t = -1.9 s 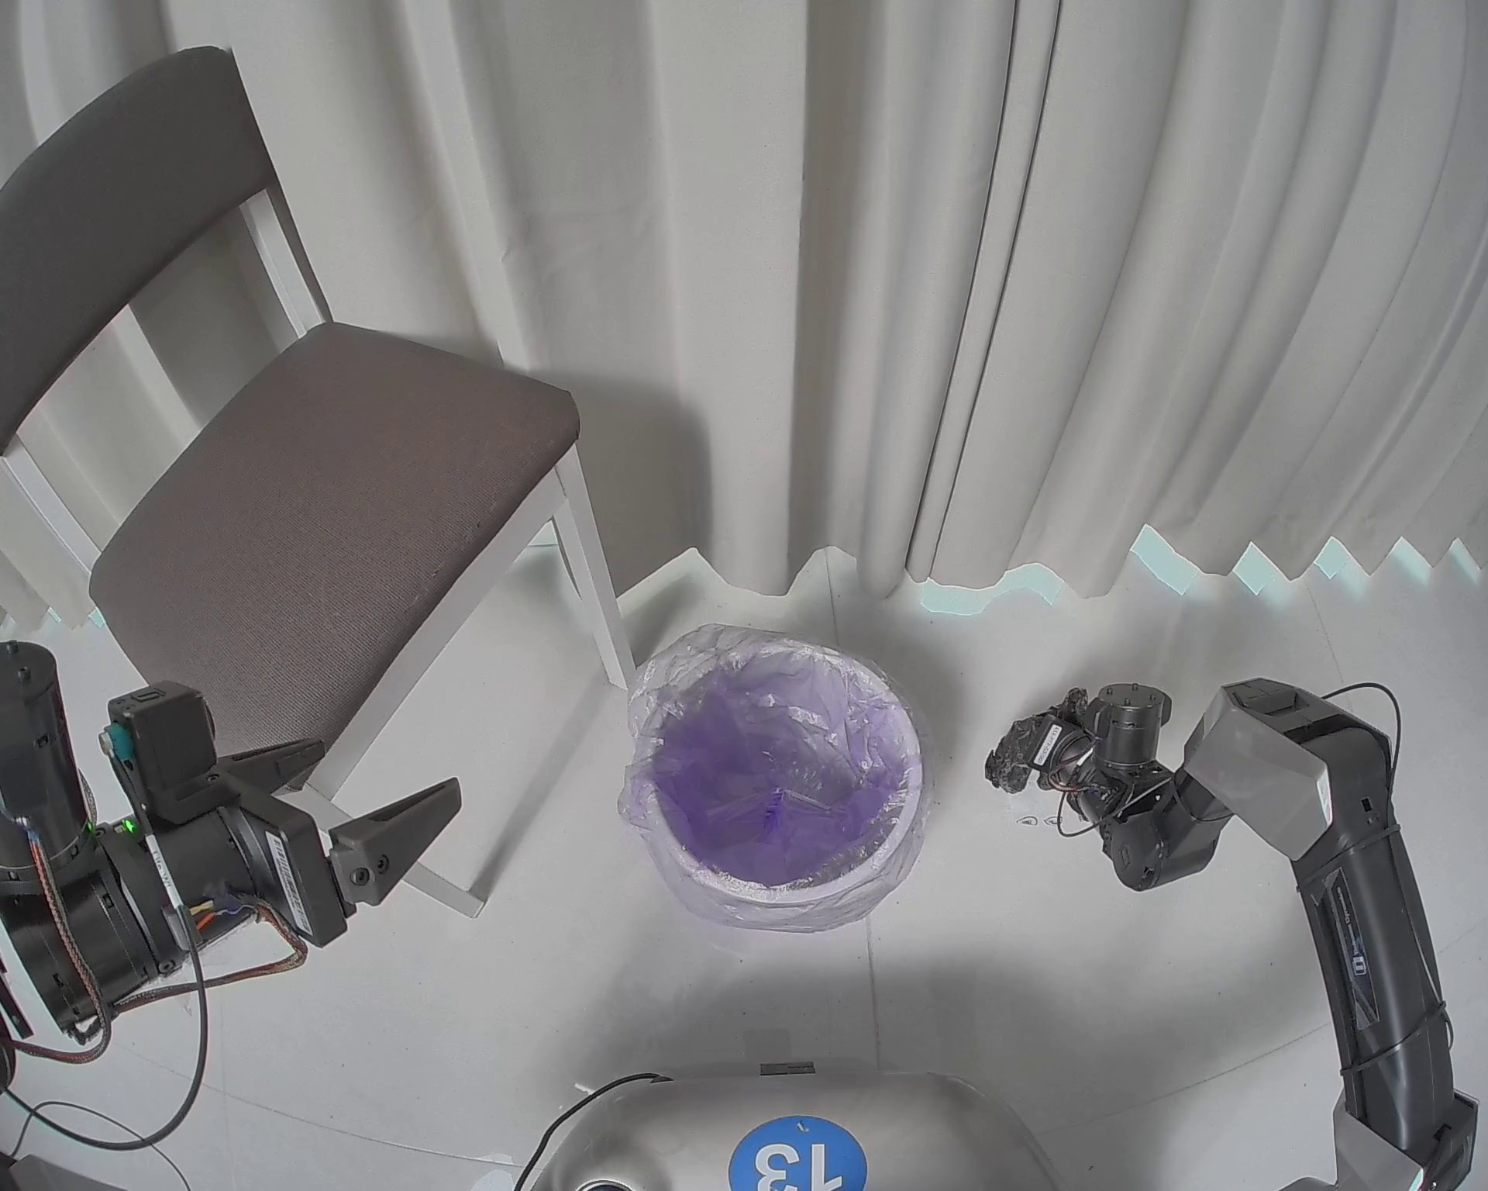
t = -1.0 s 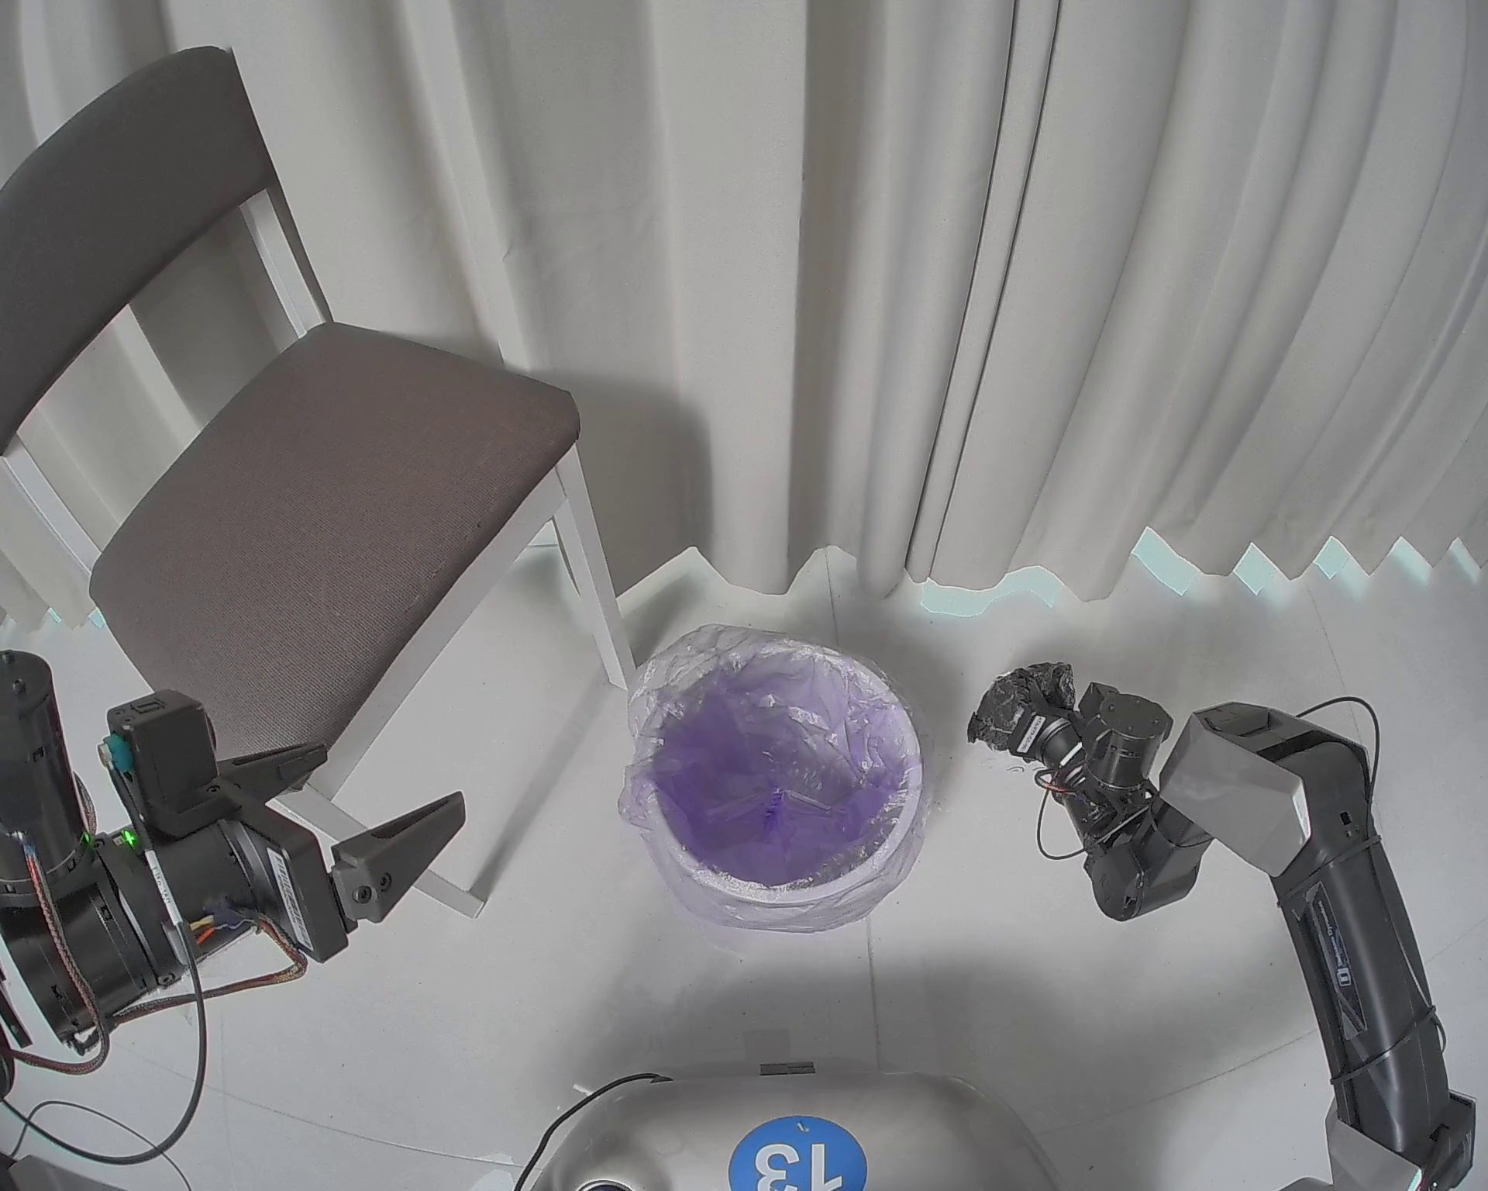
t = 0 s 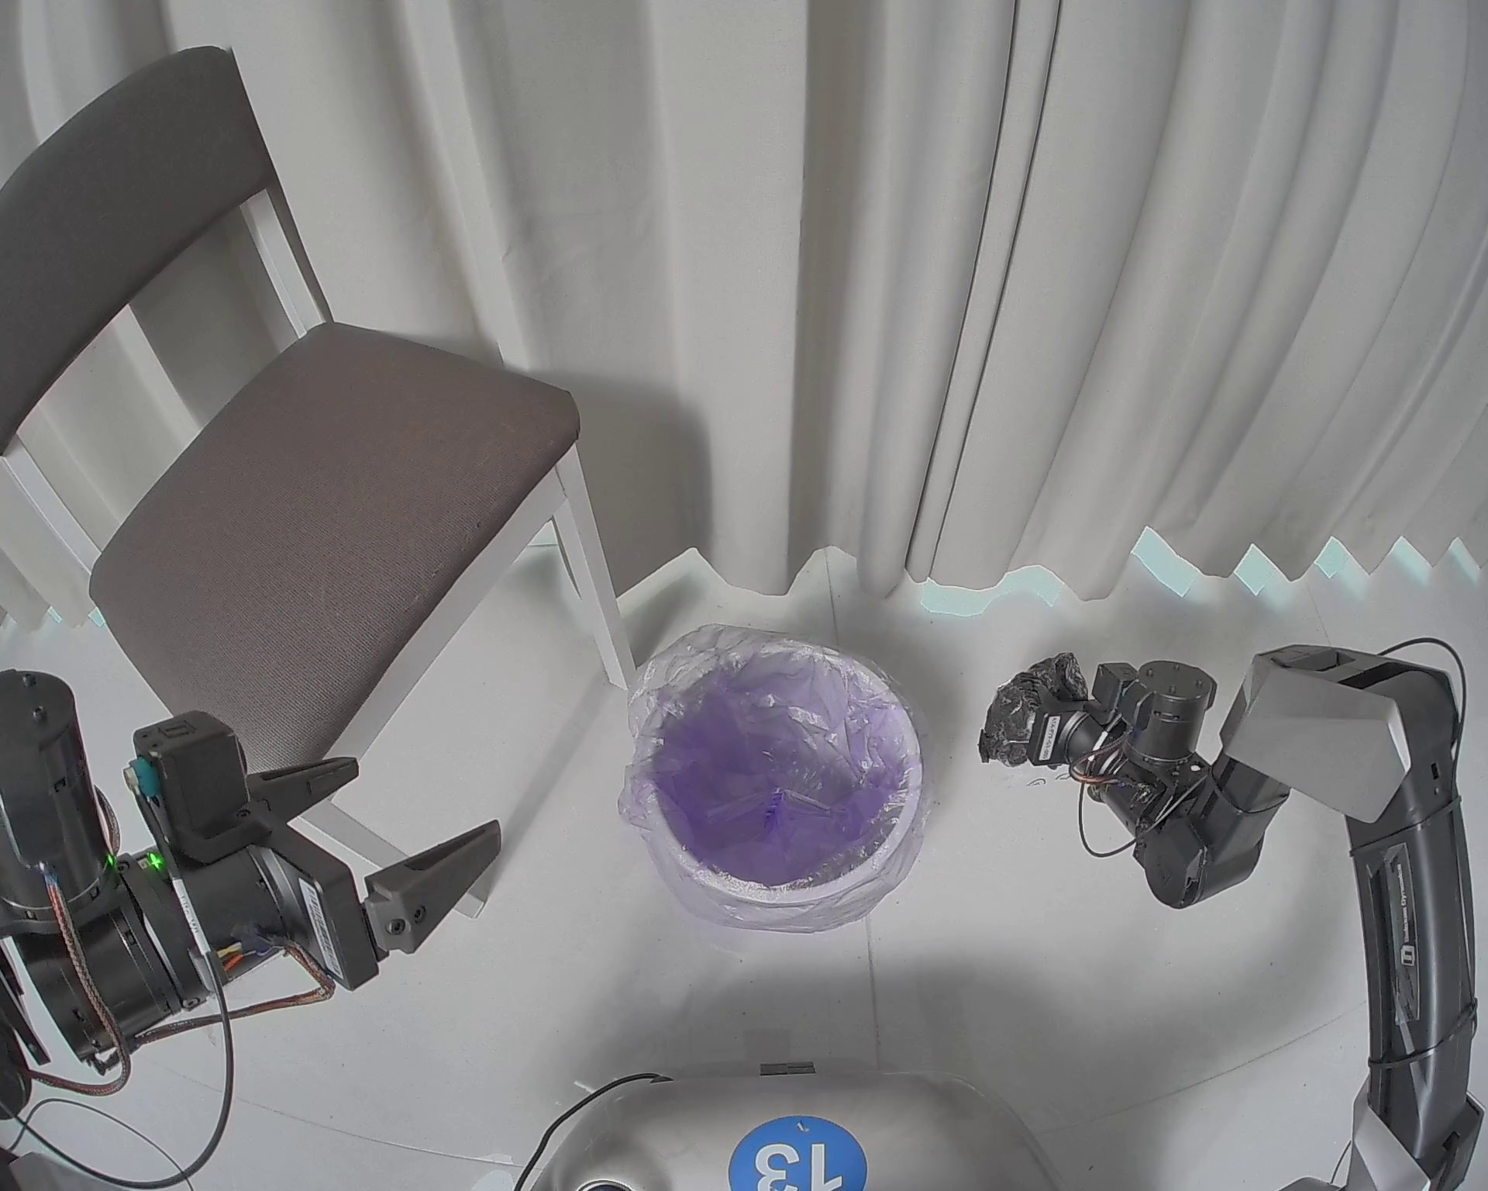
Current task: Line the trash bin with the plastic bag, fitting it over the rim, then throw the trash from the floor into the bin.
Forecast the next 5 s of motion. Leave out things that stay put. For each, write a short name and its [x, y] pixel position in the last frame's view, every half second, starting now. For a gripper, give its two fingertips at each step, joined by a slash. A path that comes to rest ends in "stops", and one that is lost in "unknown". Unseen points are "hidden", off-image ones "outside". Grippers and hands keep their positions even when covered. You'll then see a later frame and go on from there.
crumpled black and white wrapper: [1039, 728] [1053, 684] [941, 630] [821, 666] [770, 705] [766, 709] [783, 705] [805, 699] [762, 705] [742, 691] [769, 728]
robot's left gripper: [359, 771]/[496, 840] [362, 761]/[502, 833] [374, 764]/[515, 838] [379, 763]/[521, 838] [381, 765]/[523, 840] [399, 758]/[542, 830] [409, 783]/[550, 861] stops
robot's right gripper: [1042, 682]/[1047, 682] [1043, 632]/[1048, 631] [917, 563]/[923, 561] [799, 610]/[805, 607] [733, 675]/[740, 673] [754, 666]/[760, 665] [798, 655]/[803, 655] [813, 655]/[818, 655] [749, 662]/[754, 662] [729, 626]/[734, 627] [763, 692]/[768, 692]

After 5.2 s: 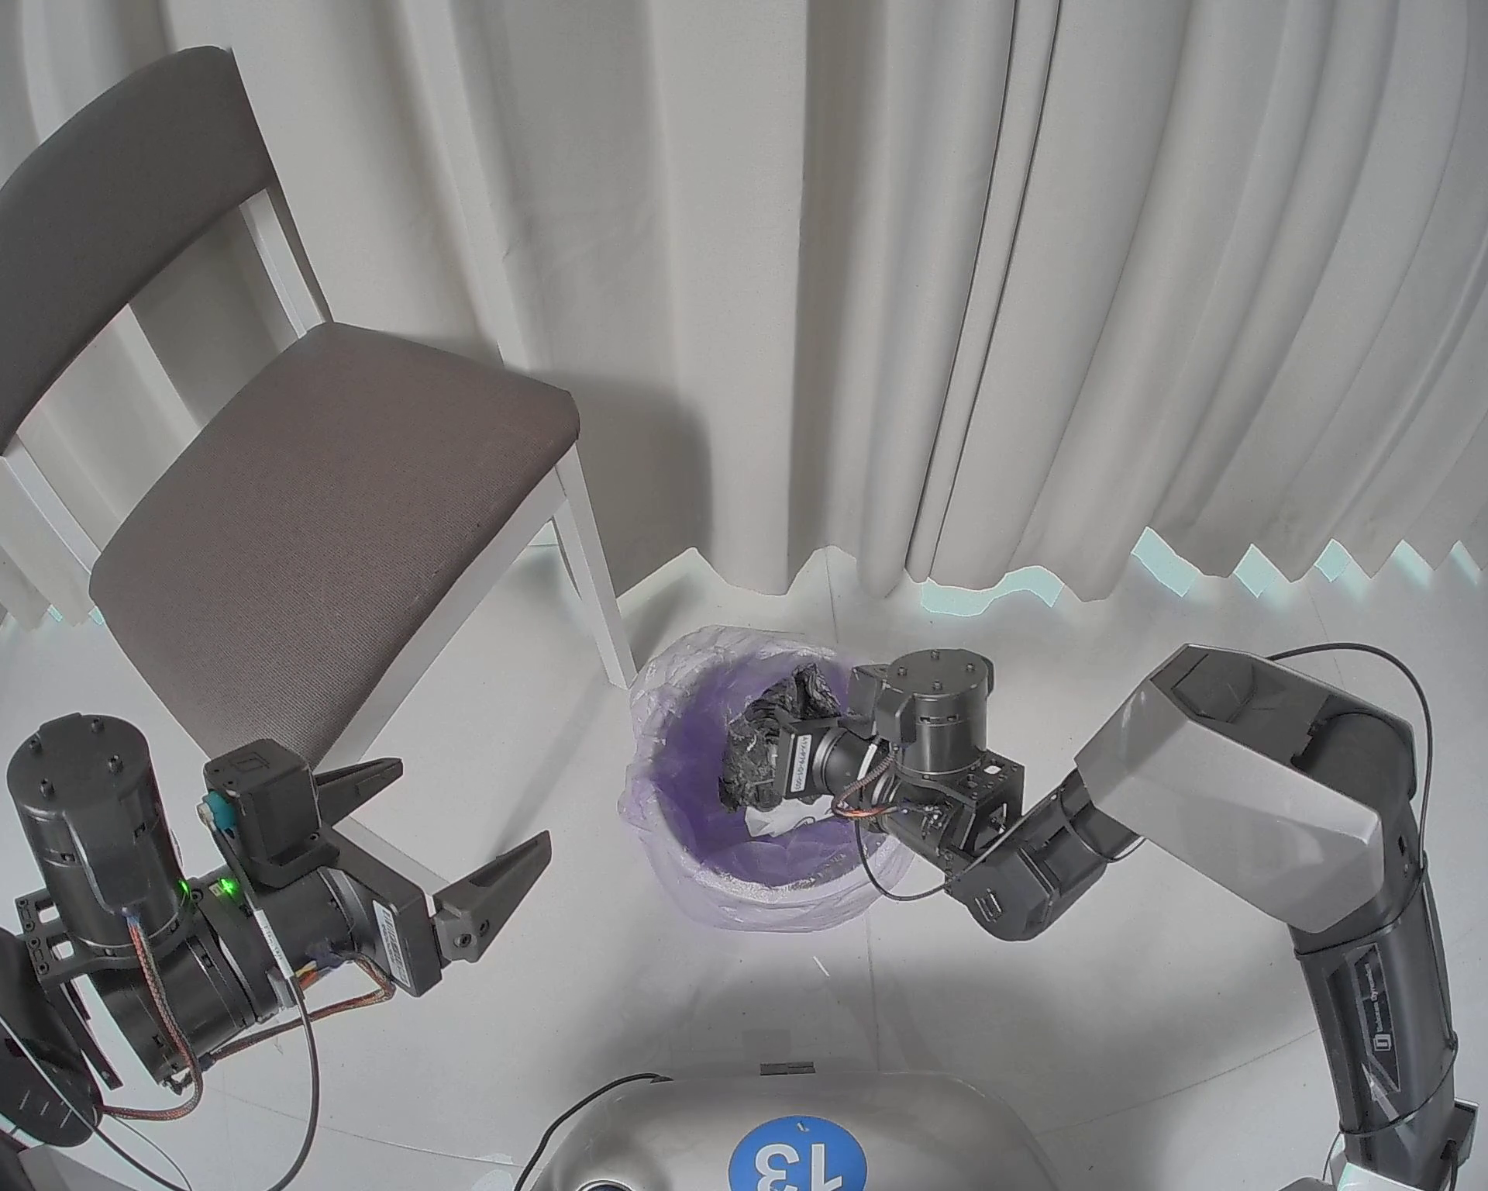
crumpled black and white wrapper: [788, 751] [806, 788] [816, 814] [793, 802] [774, 797] [777, 805] [801, 749] [792, 719] [778, 714] [791, 730] [771, 810]
robot's right gripper: [784, 717]/[789, 717] [820, 763]/[825, 762] [806, 755]/[811, 753] [764, 726]/[770, 725] [761, 768]/[766, 767] [765, 765]/[770, 764] [791, 702]/[797, 701] [782, 668]/[788, 666] [750, 681]/[756, 679] [720, 682]/[799, 663] [706, 688]/[819, 661]

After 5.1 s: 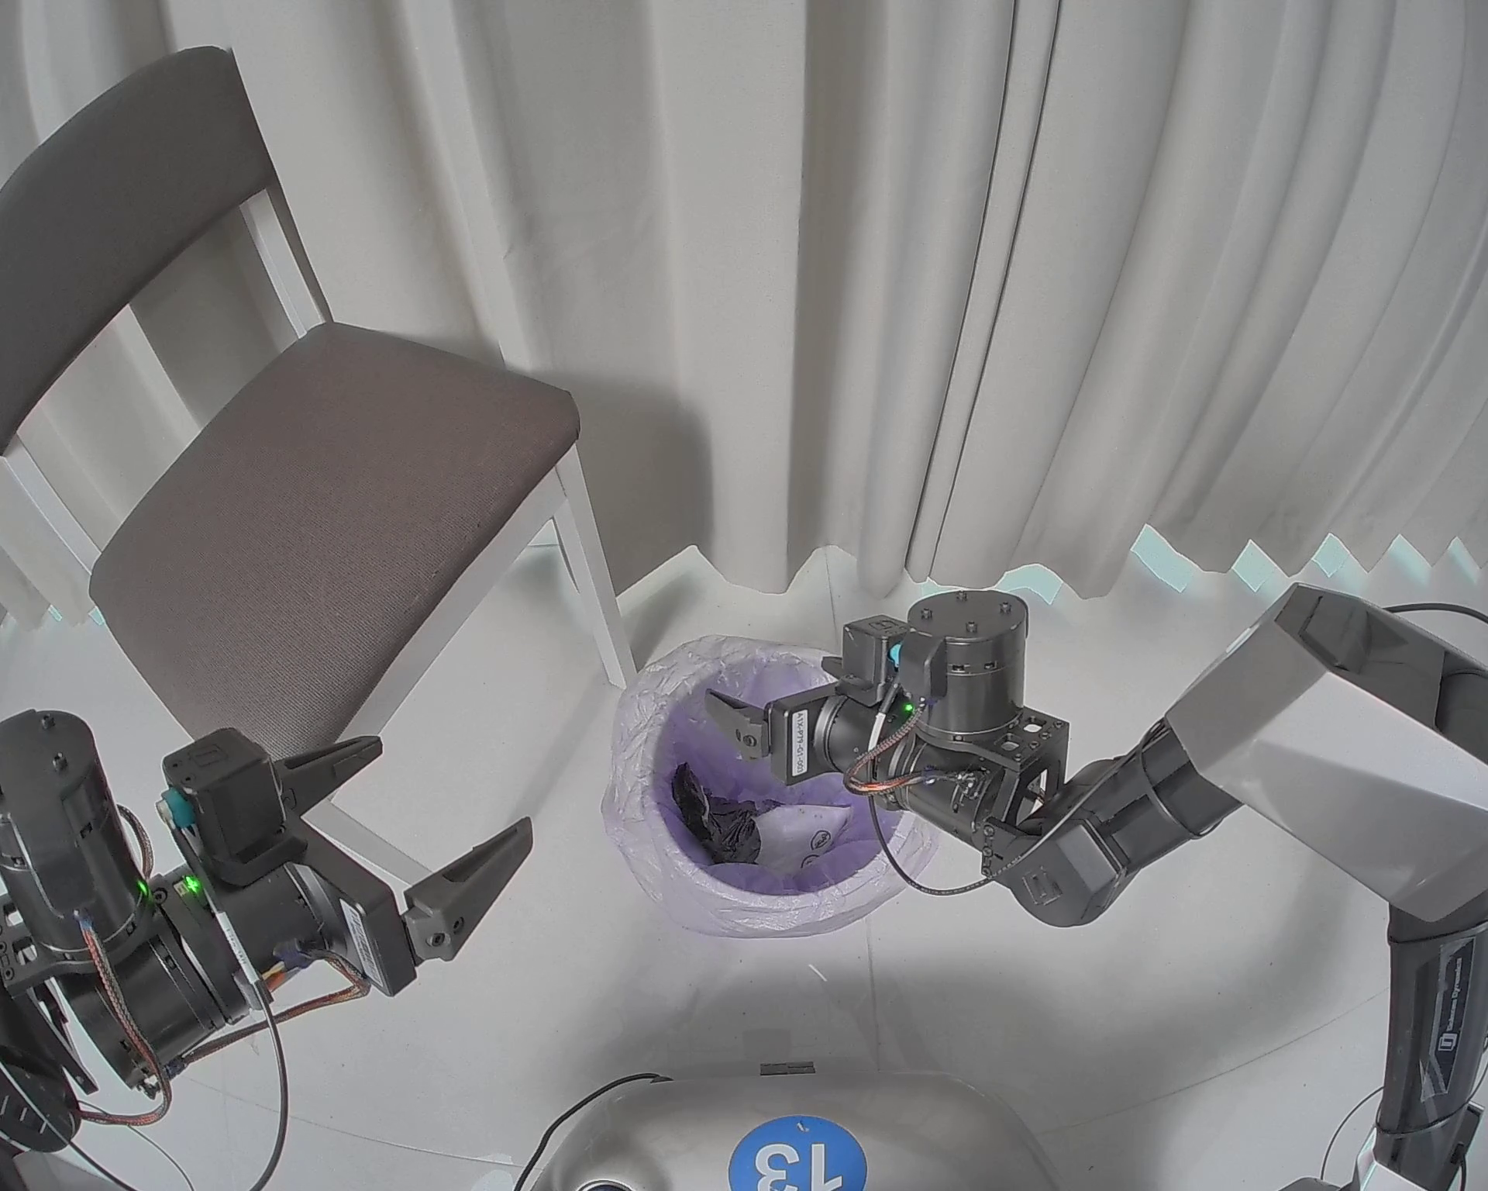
robot's left gripper: [384, 755]/[528, 843] [385, 771]/[527, 860] [385, 765]/[527, 853] [389, 774]/[530, 861] [399, 779]/[540, 865] [415, 782]/[556, 864] [424, 799]/[563, 879] [432, 795]/[571, 872] [436, 809]/[573, 888] [435, 831]/[571, 910] [420, 794]/[558, 866]
robot's right gripper: [714, 694]/[827, 666] [779, 743]/[889, 702] [917, 791]/[1013, 722] [945, 836]/[1026, 758] [890, 866]/[962, 788] [904, 814]/[908, 810] [921, 791]/[924, 788] [920, 790]/[922, 787] [890, 834]/[944, 756] [930, 832]/[990, 748] [1033, 700]/[1126, 646]

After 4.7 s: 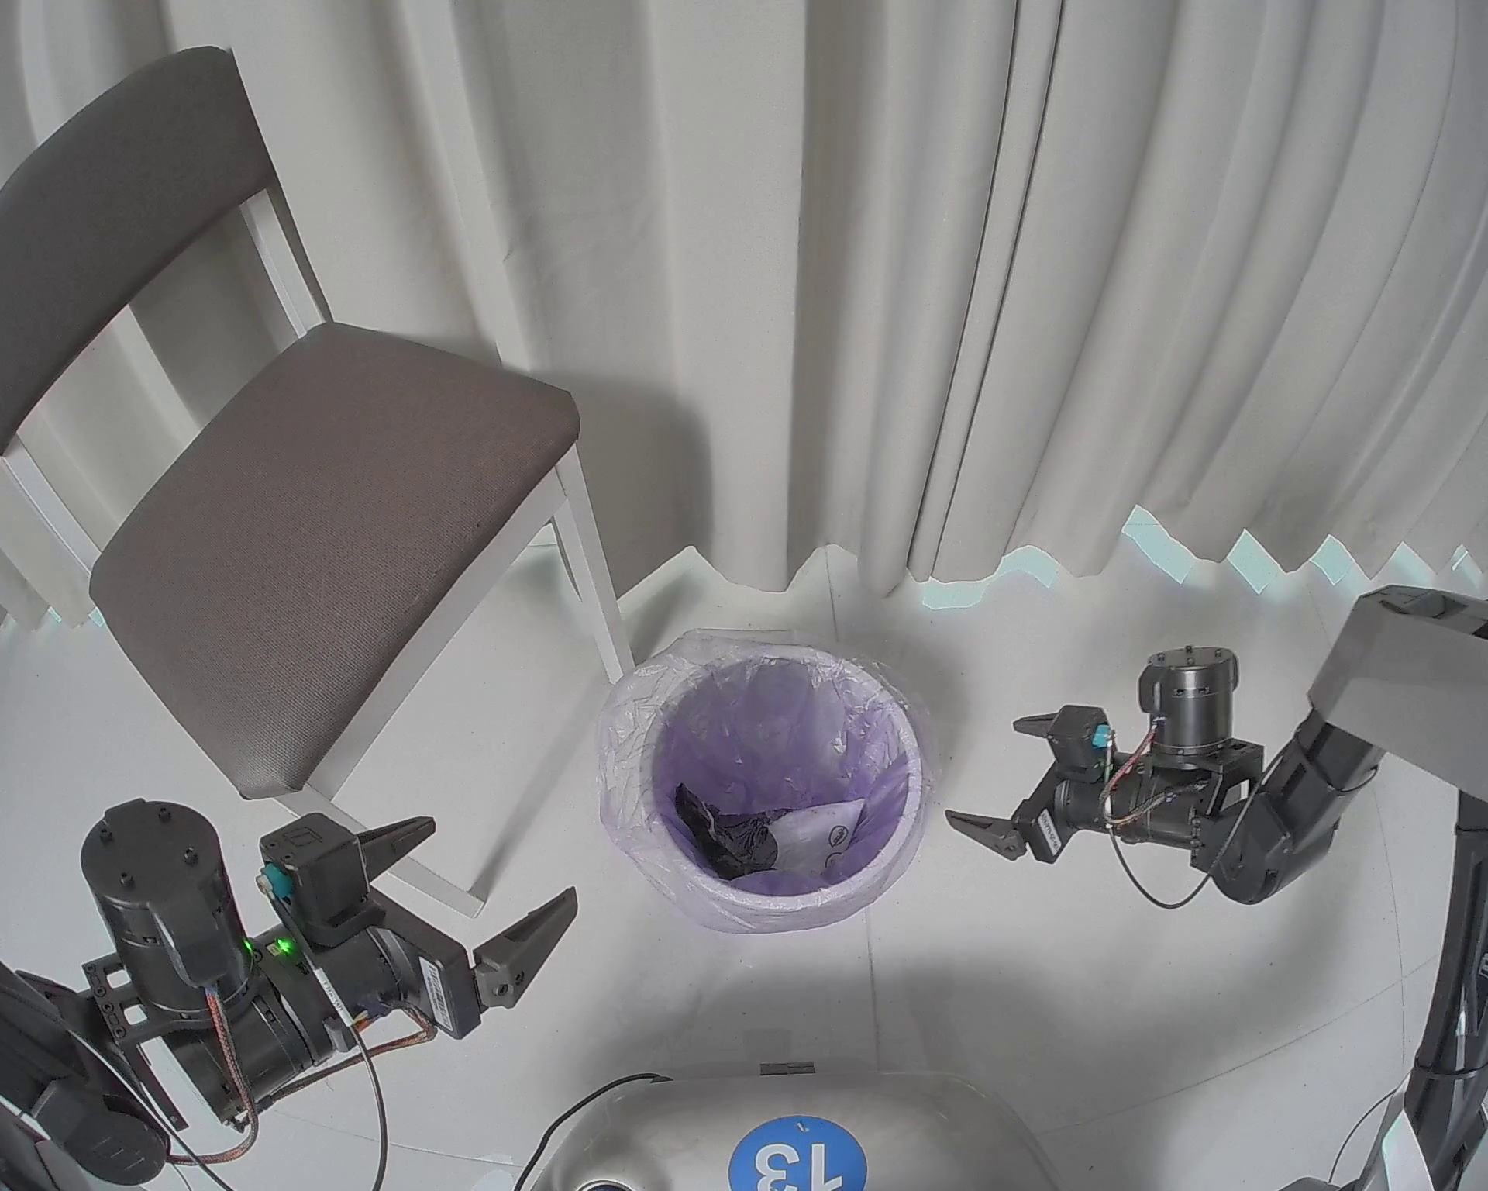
robot's left gripper: [437, 831]/[573, 906] [385, 745]/[525, 815] [226, 549]/[349, 561] [133, 530]/[251, 539] outside/[94, 498] outside outside stops
robot's right gripper: [958, 800]/[1027, 717] [1109, 616]/[1209, 583] [1284, 487]/[1376, 488] [1336, 442]/[1425, 438] [1407, 367]/outside outside outside stops

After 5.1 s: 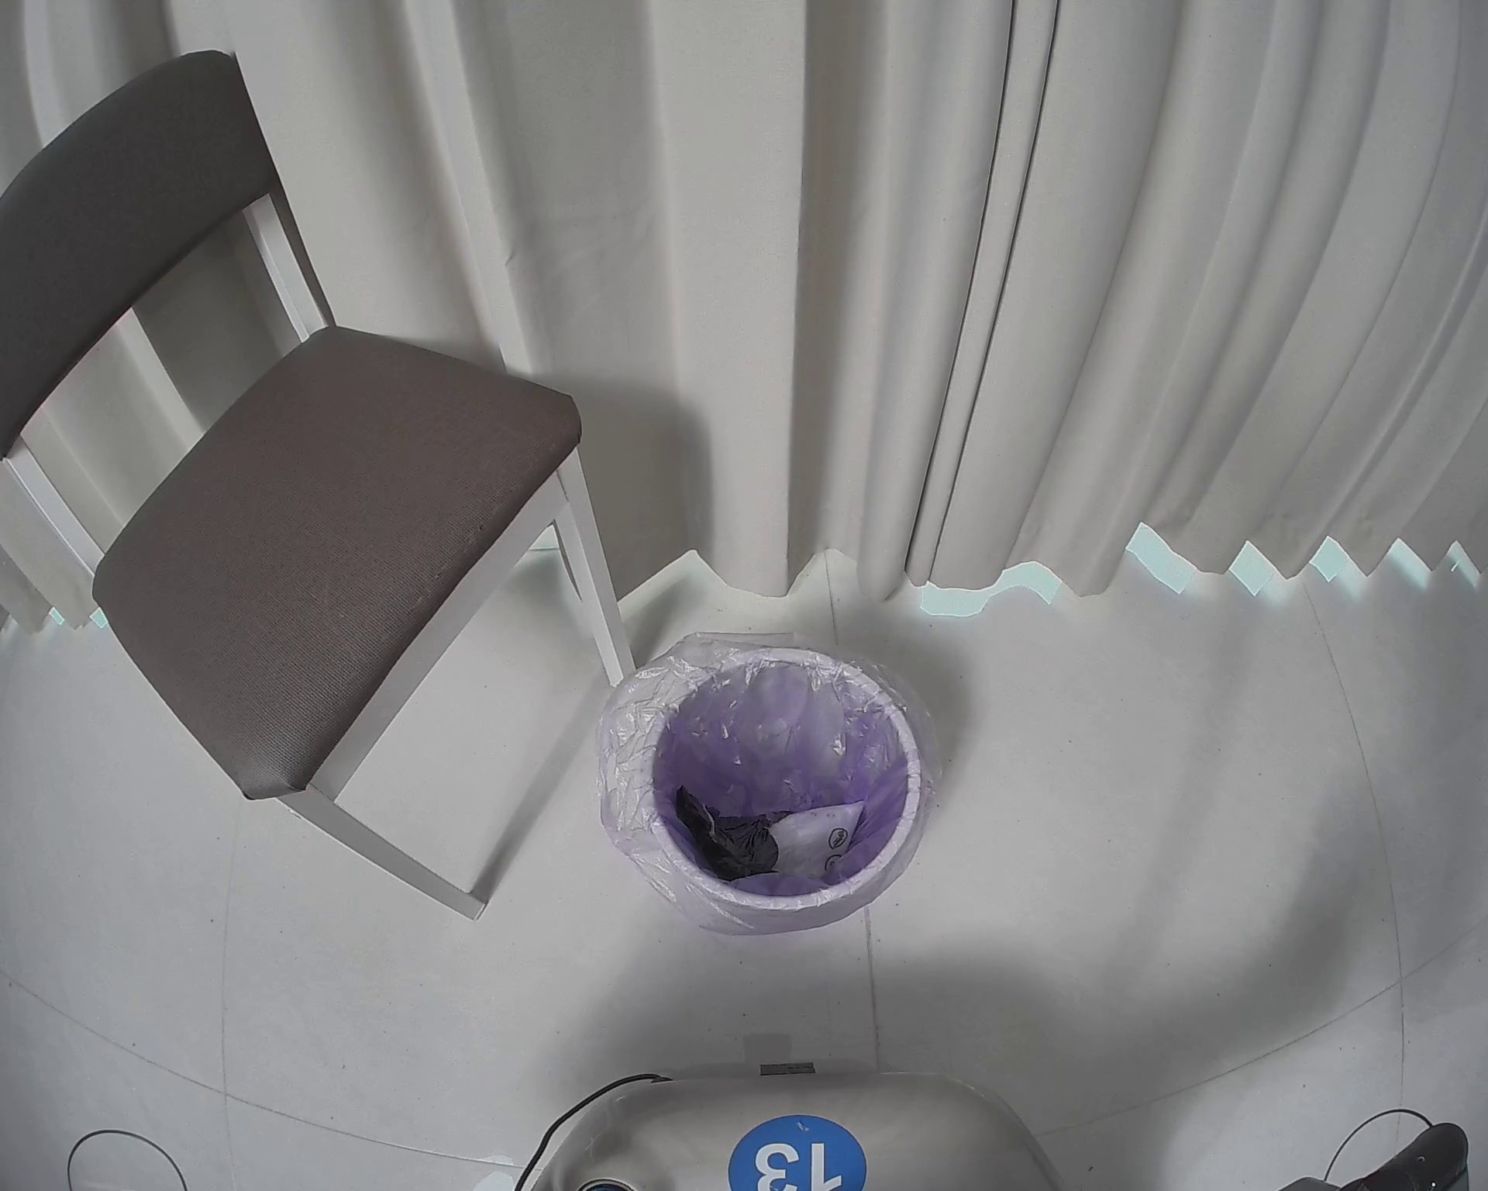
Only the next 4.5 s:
robot's left gripper: outside outside [36, 973]/[111, 995] [59, 987]/[145, 1020] [91, 1006]/[203, 1069] stops
robot's right gripper: outside outside outside outside outside [1485, 949]/outside [1410, 996]/[1481, 931] [1396, 1013]/[1481, 927] [1386, 1021]/[1477, 932] [1398, 1003]/[1479, 944]

